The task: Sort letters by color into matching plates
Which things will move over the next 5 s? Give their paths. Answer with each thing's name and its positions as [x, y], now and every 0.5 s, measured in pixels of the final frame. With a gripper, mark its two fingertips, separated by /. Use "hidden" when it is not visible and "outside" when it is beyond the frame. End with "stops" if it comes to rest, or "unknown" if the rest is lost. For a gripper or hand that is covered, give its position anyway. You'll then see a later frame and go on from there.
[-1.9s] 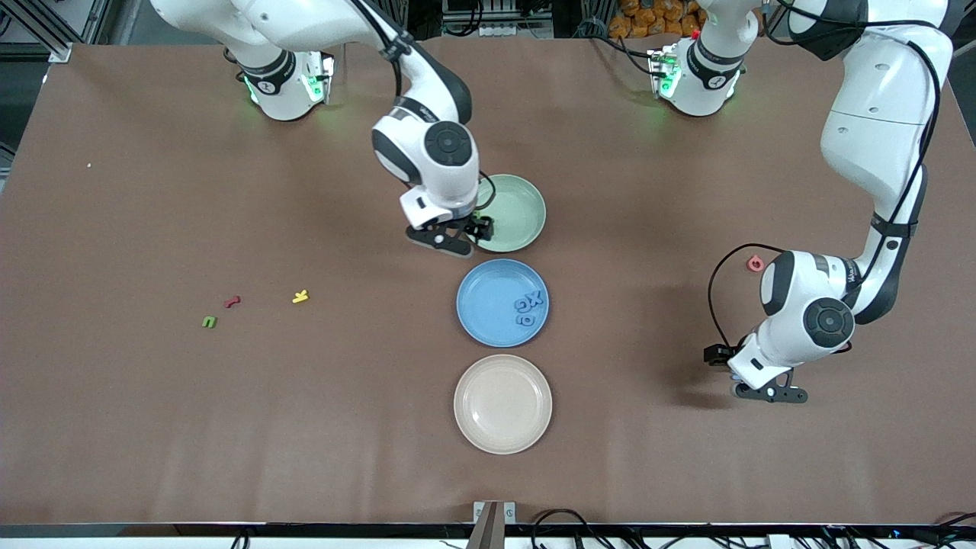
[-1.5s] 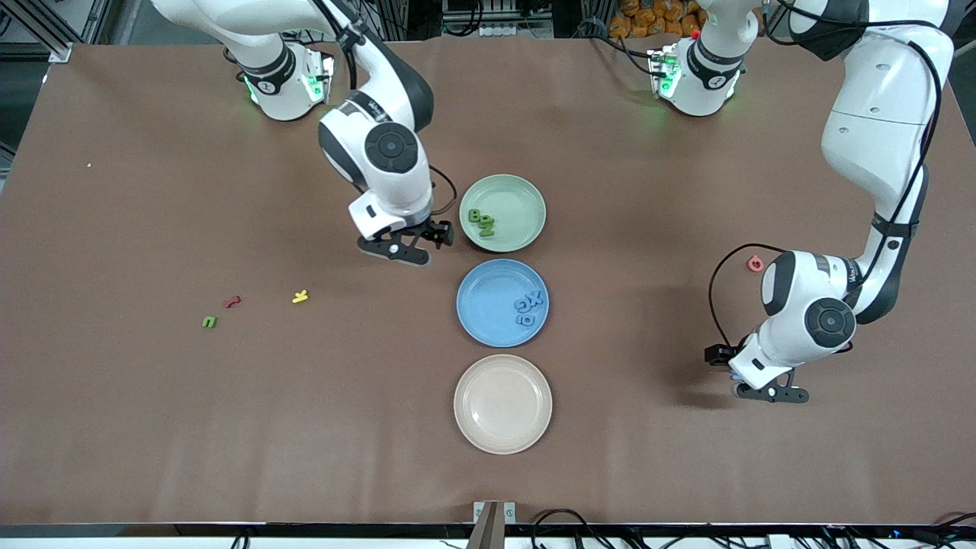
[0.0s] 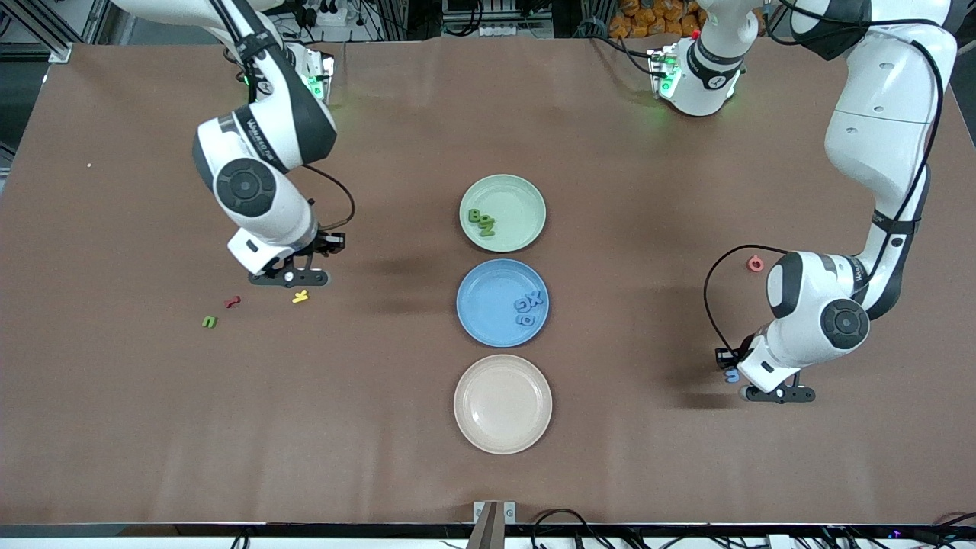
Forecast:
small blue letter: [732, 375] [728, 376] [715, 376] [700, 374] hidden hidden hidden hidden [506, 310] stops
robot's left gripper: [722, 366]/[734, 366] [719, 366]/[731, 366] [709, 369]/[720, 369] [668, 360]/[680, 359] [603, 341]/[615, 339] [538, 311]/[550, 309] [506, 293]/[519, 291] [508, 305]/[547, 300] [625, 334]/[672, 329] [715, 310]/[765, 313] [732, 262]/[783, 267]
robot's right gripper: [310, 251]/[326, 252] [277, 258]/[292, 258] [230, 268]/[245, 267] [199, 281]/[219, 280] [188, 299]/[207, 299] [183, 310]/[202, 310] [189, 318]/[207, 318] [195, 322]/[213, 322] stops

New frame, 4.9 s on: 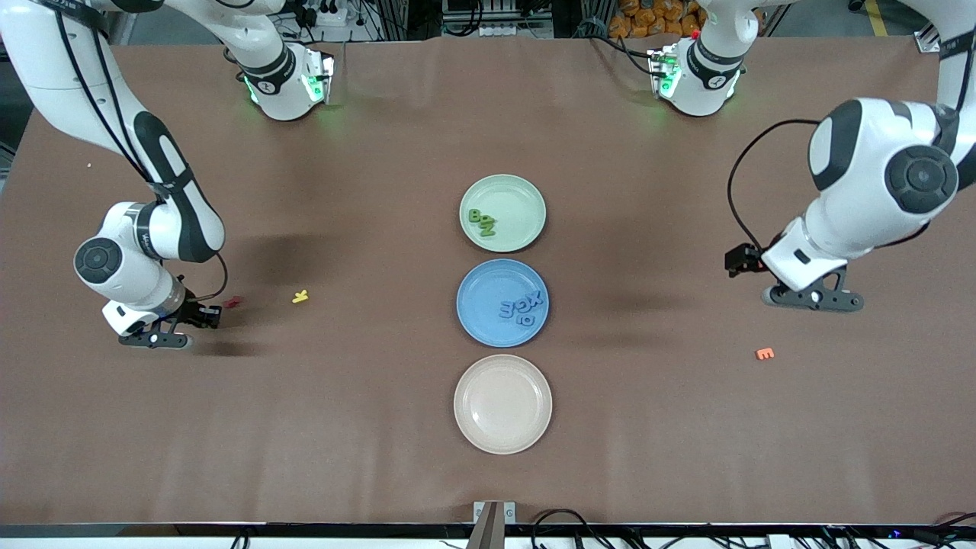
robot's left gripper: [733, 273]/[783, 278] [746, 259]/[800, 263] [788, 263]/[850, 266] [766, 259]/[827, 264] [782, 240]/[843, 243] [819, 235]/[883, 236] [798, 232]/[862, 236] [804, 235]/[868, 238] [804, 237]/[868, 242] [808, 243]/[872, 247] [800, 241]/[864, 247]
robot's right gripper: [199, 324]/[214, 325] [205, 323]/[216, 323] [215, 321]/[227, 321] [274, 309]/[286, 310] [356, 278]/[367, 280] [416, 244]/[427, 247] [459, 215]/[469, 219] [485, 210]/[496, 215] [474, 209]/[509, 223] [442, 212]/[479, 232] [369, 205]/[414, 225]

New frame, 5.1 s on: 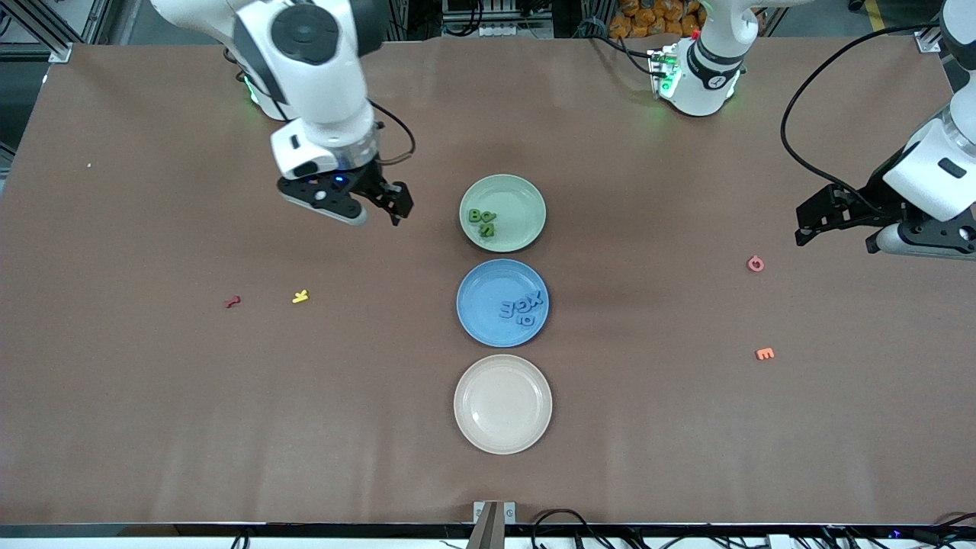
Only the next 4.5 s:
robot's right gripper: [350, 203]/[396, 220] [246, 199]/[298, 208] [152, 207]/[208, 211] [102, 212]/[159, 211] [79, 203]/[142, 201] [72, 197]/[137, 194] [64, 198]/[129, 197] [60, 208]/[123, 207] [81, 204]/[142, 200] [91, 198]/[151, 194]

